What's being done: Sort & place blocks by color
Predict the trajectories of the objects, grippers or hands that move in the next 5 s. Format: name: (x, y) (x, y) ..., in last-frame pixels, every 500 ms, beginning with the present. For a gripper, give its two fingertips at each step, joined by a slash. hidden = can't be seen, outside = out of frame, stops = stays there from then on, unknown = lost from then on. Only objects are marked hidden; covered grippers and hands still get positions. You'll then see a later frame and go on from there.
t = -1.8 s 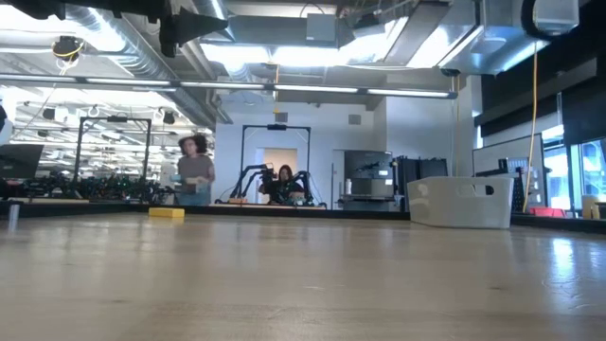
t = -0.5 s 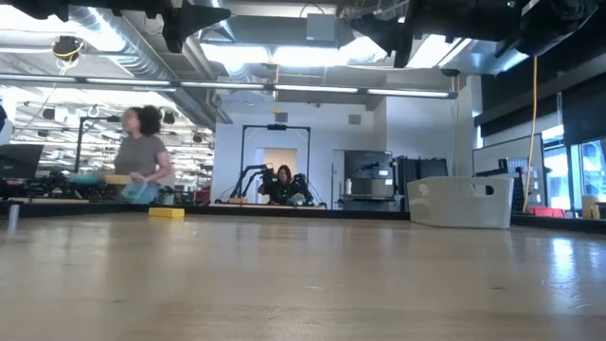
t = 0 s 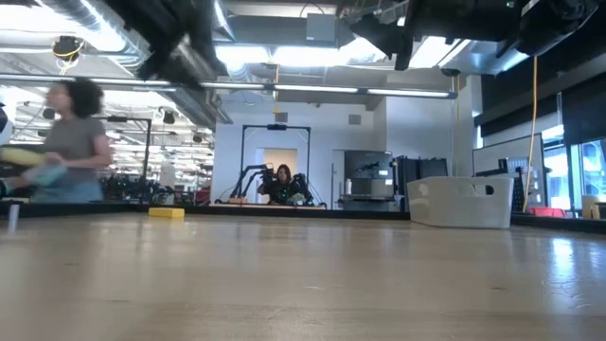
yellow block: (167, 212) (167, 212) (167, 212) (167, 212) (167, 213) (167, 213) (158, 212) (156, 212) (156, 212) (163, 214) (189, 217)
robot's left gripper: (211, 85)/(228, 66) (172, 170)/(179, 174) (181, 194)/(162, 194) (178, 205)/(157, 205) (183, 208)/(166, 211) (171, 217)/(154, 218) (174, 214)/(173, 214) (193, 178)/(193, 178) (156, 201)/(152, 204) (143, 211)/(143, 211) (199, 223)/(199, 223)
robot's right gripper: outside/(349, 27) outside/(348, 35) outside/(348, 36) (346, 9)/(347, 46) (347, 6)/(347, 47) (347, 4)/(347, 45) (347, 4)/(347, 45) (346, 9)/(347, 49) (346, 15)/(347, 55) stops

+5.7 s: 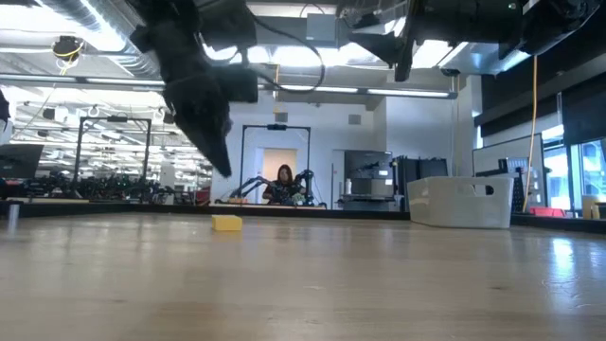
yellow block: (226, 223) (226, 223) (226, 223) (224, 210) (222, 170) (253, 143) (278, 137) (281, 135) (321, 106) (385, 58) hidden
robot's left gripper: (229, 179)/(228, 178) (227, 185)/(206, 188) (234, 216)/(202, 223) (221, 224)/(200, 228) (216, 173)/(214, 171) (243, 148)/(244, 146) (263, 146)/(264, 145) (270, 142)/(272, 140) (224, 138)/(226, 132) (217, 40)/(220, 11) outside
robot's right gripper: outside/(346, 39) outside/(347, 29) outside/(348, 26) outside/(348, 26) (347, 3)/(347, 48) (296, 75)/(316, 121) (276, 111)/(295, 145) (284, 126)/(290, 136) (344, 134)/(348, 139) (389, 57)/(390, 65) (395, 2)/(393, 10)

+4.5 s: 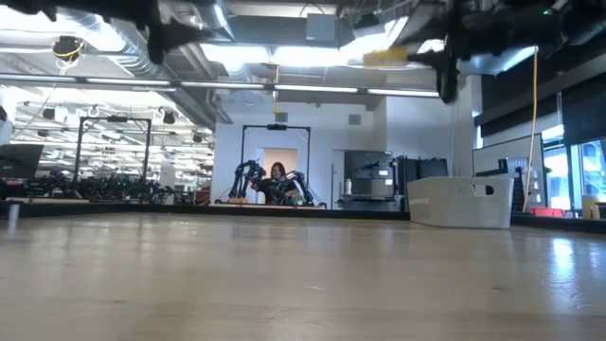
robot's left gripper: (217, 40)/(220, 11) outside (198, 4)/outside (198, 4)/outside (198, 4)/outside (198, 5)/outside (198, 5)/outside (198, 5)/outside (198, 4)/outside (198, 6)/outside (199, 4)/outside
robot's right gripper: (389, 57)/(390, 65) (395, 2)/(393, 10) outside outside outside outside outside outside outside (336, 13)/(336, 47) outside/(365, 0)

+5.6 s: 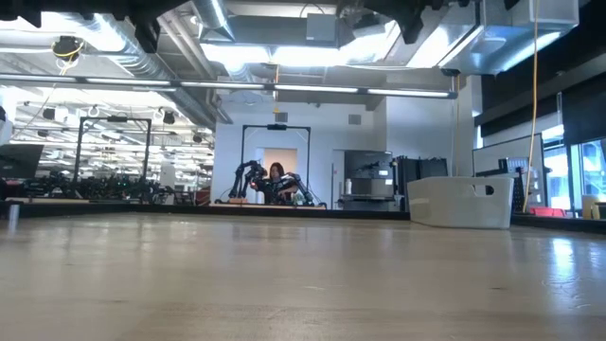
robot's left gripper: outside outside outside outside (192, 5)/(192, 5) (194, 11)/(194, 11) (194, 12)/(194, 12) (194, 11)/(194, 11) (190, 8)/(190, 8) (188, 8)/(188, 8) outside
robot's right gripper: outside/(364, 4) outside outside outside (471, 11)/(471, 11) (475, 6)/(475, 6) (490, 14)/(490, 14) (472, 60)/(472, 60) (483, 92)/(483, 92) stops

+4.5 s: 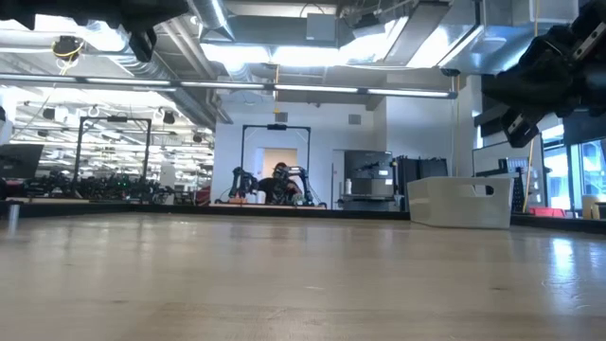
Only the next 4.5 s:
robot's left gripper: (188, 8)/(188, 8) outside (125, 28)/(125, 28) (136, 81)/(136, 81) stops

